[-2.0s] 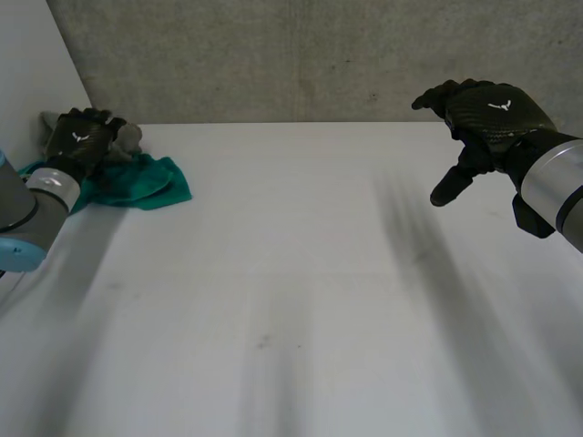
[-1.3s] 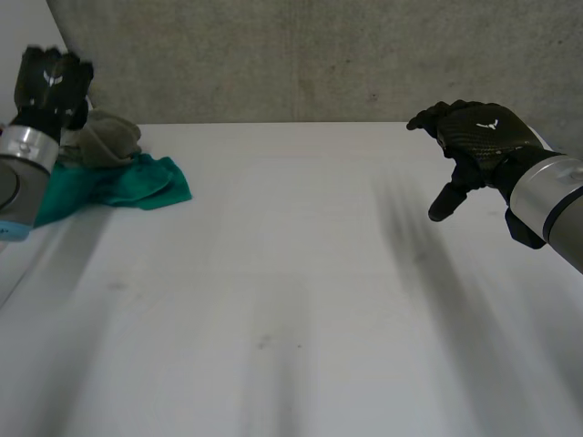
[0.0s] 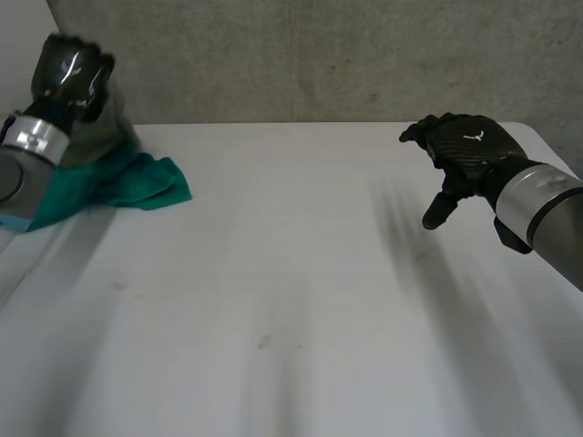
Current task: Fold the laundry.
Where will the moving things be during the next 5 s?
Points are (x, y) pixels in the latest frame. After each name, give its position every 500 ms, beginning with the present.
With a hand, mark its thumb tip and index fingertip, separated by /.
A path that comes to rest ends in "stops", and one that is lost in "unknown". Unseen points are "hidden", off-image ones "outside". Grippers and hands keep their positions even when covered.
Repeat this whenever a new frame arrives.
grey towel: (93, 126) (232, 220) (287, 258) (287, 258) (282, 251) (274, 230) (276, 200) (280, 174) (288, 153) (295, 133) (306, 210)
left black robot hand: (91, 115)/(106, 89) (215, 188)/(238, 114) (251, 259)/(281, 175) (279, 284)/(301, 233) (299, 245)/(309, 225) (253, 170)/(263, 156) (201, 135)/(211, 118) (171, 120)/(182, 102) (176, 135)/(186, 121) (180, 150)/(190, 139) (173, 253)/(193, 202)
right black robot hand: (427, 225)/(401, 139) (432, 222)/(403, 137) (411, 278)/(379, 199) (413, 322)/(382, 247) (425, 320)/(393, 246) (418, 284)/(384, 219) (427, 209)/(405, 170) (429, 165)/(414, 144) (422, 168)/(408, 151) (414, 171)/(401, 158) (436, 273)/(421, 249)

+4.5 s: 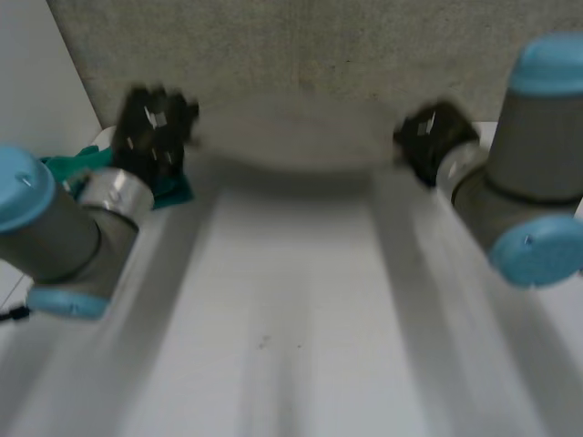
grey towel: (295, 133) (306, 210) (308, 225) (308, 225) (309, 226) (311, 225) (315, 231) (323, 245) (339, 274) (339, 249) (340, 246)
left black robot hand: (180, 150)/(190, 139) (173, 253)/(193, 202) (150, 287)/(176, 232) (148, 284)/(172, 238) (155, 274)/(173, 241) (164, 261)/(174, 245) (147, 253)/(154, 241) (133, 255)/(140, 244) (159, 271)/(166, 259) (177, 208)/(185, 190) (185, 215)/(197, 174)
right black robot hand: (414, 171)/(401, 158) (436, 273)/(421, 249) (460, 284)/(445, 260) (464, 285)/(449, 261) (464, 288)/(448, 263) (464, 288)/(449, 264) (490, 276)/(471, 253) (516, 269)/(493, 247) (509, 281)/(486, 260) (466, 219)/(455, 202) (482, 236)/(472, 220)

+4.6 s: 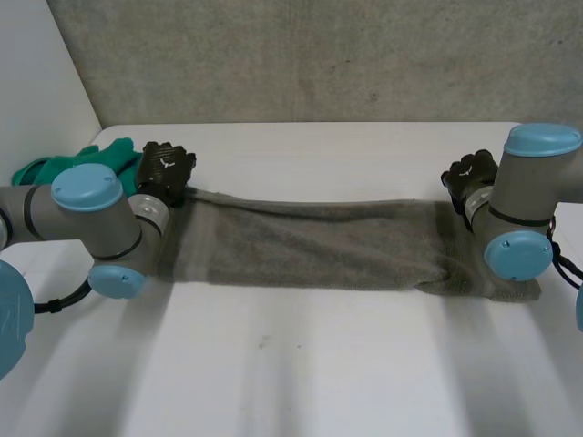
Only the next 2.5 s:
grey towel: (339, 246) (340, 247) (340, 247) (380, 255) (378, 266) (341, 268)
left black robot hand: (179, 200)/(188, 182) (185, 217)/(198, 173) (191, 233)/(209, 164) (194, 241)/(213, 160) (192, 240)/(212, 157) (237, 246)/(261, 162)
right black robot hand: (461, 211)/(451, 195) (484, 239)/(475, 223) (508, 267)/(499, 251) (550, 275)/(540, 260) (258, 308)/(243, 293) (332, 303)/(309, 257)

